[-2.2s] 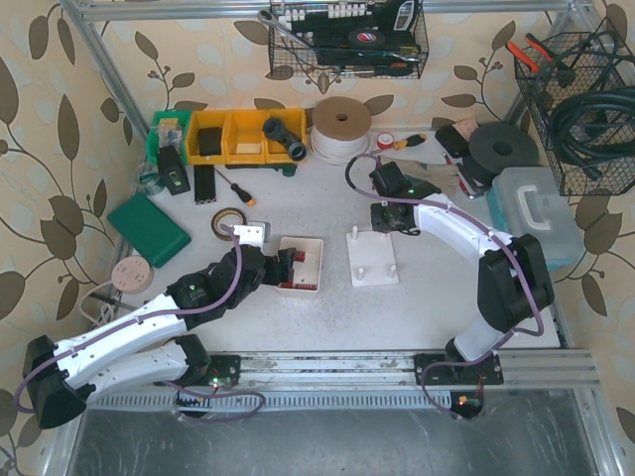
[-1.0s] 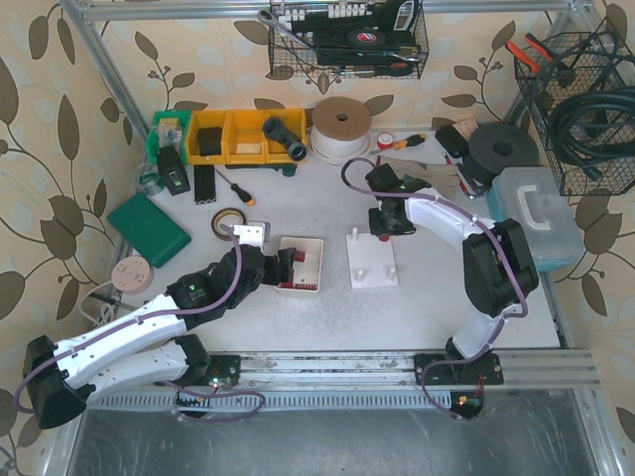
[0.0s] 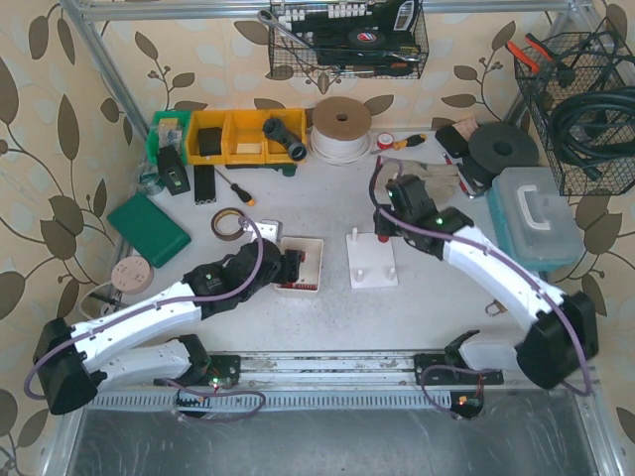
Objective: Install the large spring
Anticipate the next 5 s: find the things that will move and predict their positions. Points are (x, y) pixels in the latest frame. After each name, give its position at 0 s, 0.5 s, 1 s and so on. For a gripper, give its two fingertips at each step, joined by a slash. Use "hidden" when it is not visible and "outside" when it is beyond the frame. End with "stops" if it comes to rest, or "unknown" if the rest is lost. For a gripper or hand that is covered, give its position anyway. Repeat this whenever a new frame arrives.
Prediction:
thin red spring: (306, 287) (306, 287) (306, 287) (306, 287) (307, 286) (309, 285) (311, 285) (315, 286) (320, 286) stops
robot's left gripper: (269, 250)/(301, 254) (304, 247)/(327, 253) (294, 267)/(317, 272) (289, 276)/(313, 280) (295, 268)/(319, 270) (297, 258)/(321, 260) (289, 264)/(313, 266) (293, 268)/(317, 269) (299, 270)/(320, 269) (308, 271)/(318, 271) (304, 265)/(314, 265)
robot's right gripper: (375, 217)/(395, 218) (370, 235)/(387, 237) (370, 230)/(387, 233) (370, 230)/(385, 233) (370, 230)/(385, 233) (368, 231)/(383, 234) stops

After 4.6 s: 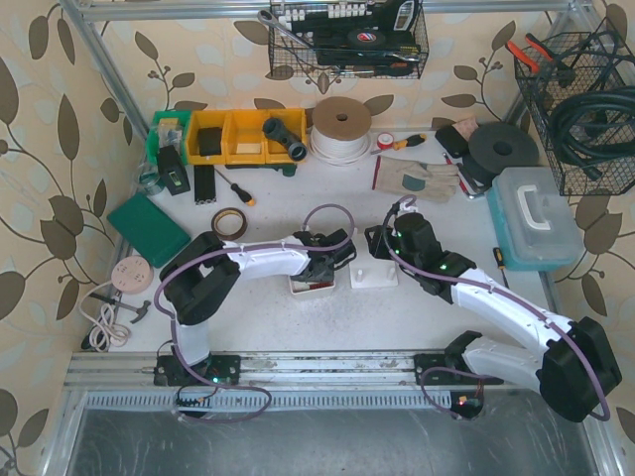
robot's left gripper: (307, 271)/(317, 272) (304, 260)/(314, 259) (304, 254)/(314, 251) (303, 272)/(313, 270) (315, 272)/(324, 270) (308, 273)/(322, 271) (303, 270)/(320, 268) (300, 267)/(314, 266) (296, 268)/(319, 265) (297, 262)/(322, 255) (236, 258)/(260, 242)
robot's right gripper: (367, 231)/(382, 233) (364, 229)/(378, 231) (351, 227)/(360, 228) (350, 233)/(359, 234) (351, 232)/(360, 234) (356, 235)/(365, 236) (358, 234)/(367, 235) (359, 234)/(369, 235) (360, 233)/(369, 235) (354, 228)/(363, 229) (321, 252)/(332, 246)

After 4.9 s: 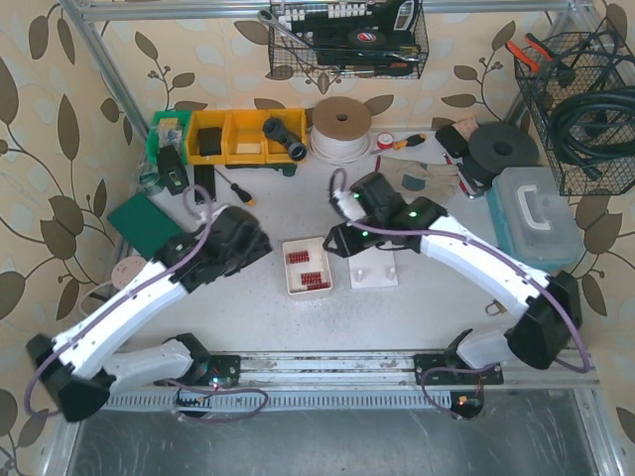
large red spring: (311, 279) hidden hidden hidden (313, 271) (315, 251) (326, 200) (340, 171) (347, 160) stops
robot's left gripper: (243, 253)/(267, 238) (230, 279)/(251, 262) (229, 273)/(248, 255) (229, 272)/(247, 254) (229, 272)/(248, 255) (234, 266)/(252, 249) (270, 224)/(279, 208) (323, 195)/(328, 183) (338, 185)/(345, 174) (341, 169)/(348, 158) (347, 165)/(353, 155)
robot's right gripper: (325, 247)/(336, 242) (303, 287)/(309, 278) (307, 283)/(313, 272) (307, 275)/(313, 263) (305, 274)/(310, 266) (302, 245)/(310, 239) (322, 190)/(329, 193) (345, 157)/(347, 164) (354, 149)/(353, 157) stops

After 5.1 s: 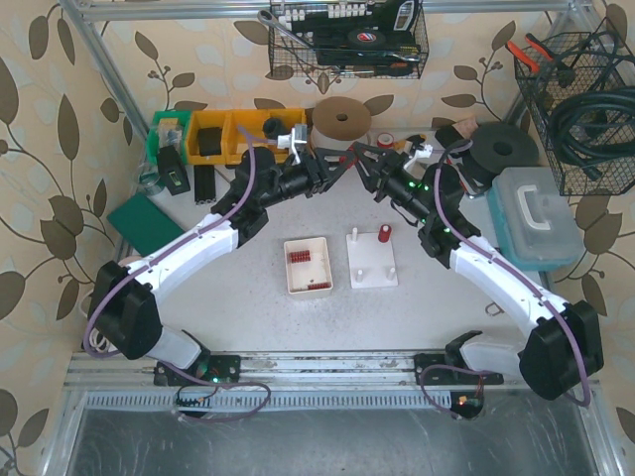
large red spring: (348, 159) (347, 159) (345, 179) (343, 199) (344, 205) (346, 207) (345, 207) (344, 206) (351, 209) (364, 221) (365, 231)
robot's left gripper: (347, 165)/(353, 156) (348, 163)/(352, 157) (346, 176)/(350, 171) (336, 203)/(338, 201) (339, 212)/(340, 209) (340, 212)/(341, 209) (339, 212)/(341, 210) (340, 211)/(341, 208) (330, 213)/(336, 207) (282, 228)/(297, 223) (258, 245)/(276, 240)
robot's right gripper: (356, 146)/(354, 155) (355, 148)/(353, 156) (357, 152)/(358, 169) (365, 191)/(367, 201) (355, 188)/(352, 200) (345, 199)/(343, 206) (348, 202)/(347, 208) (348, 203)/(348, 206) (357, 200)/(359, 202) (364, 221)/(372, 220) (365, 228)/(373, 225)

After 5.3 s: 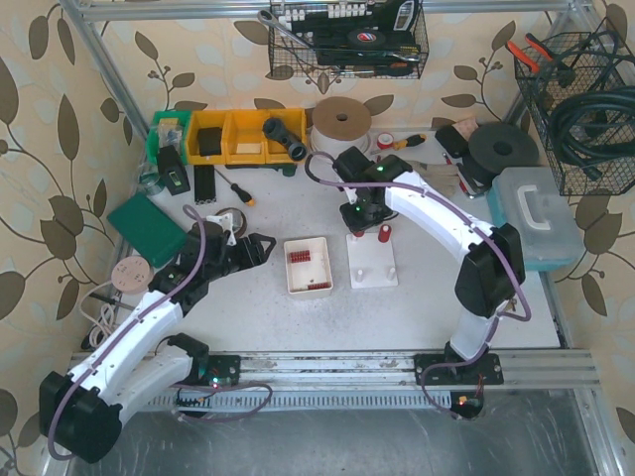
robot's left gripper: (255, 247)/(274, 241) (256, 246)/(274, 240) (256, 246)/(275, 239) (257, 246)/(276, 240) (257, 246)/(276, 239) (262, 246)/(280, 239) (289, 262)/(310, 257) (298, 278)/(321, 278) (297, 270)/(316, 273) (295, 264)/(316, 266) (309, 278)/(323, 274)
robot's right gripper: (356, 227)/(364, 223) (351, 228)/(359, 224) (349, 222)/(357, 219) (352, 227)/(360, 224) (348, 235)/(363, 230) (342, 220)/(370, 214) (343, 249)/(367, 249) (342, 235)/(364, 236) (344, 235)/(366, 237) stops

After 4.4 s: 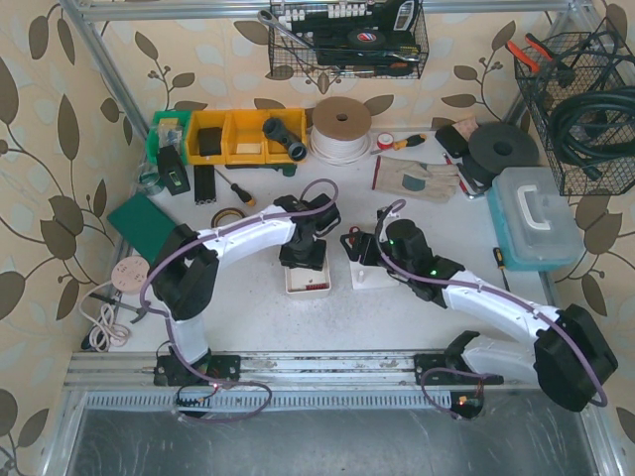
robot's left gripper: (297, 266)/(317, 268) (308, 274)/(322, 271) (300, 294)/(317, 287) (303, 283)/(318, 277) (307, 258)/(320, 253) (258, 244)/(271, 235) (248, 261)/(261, 252) (252, 257)/(264, 248) (250, 254)/(262, 245) (244, 255)/(256, 246) (243, 255)/(254, 245)
robot's right gripper: (343, 238)/(365, 240) (342, 238)/(364, 241) (342, 237)/(364, 240) (342, 237)/(364, 240) (337, 239)/(358, 240) (325, 256)/(345, 251) (290, 289)/(311, 279) (303, 297)/(320, 290) (306, 301)/(321, 293) (305, 301)/(319, 293) (307, 279)/(316, 274)

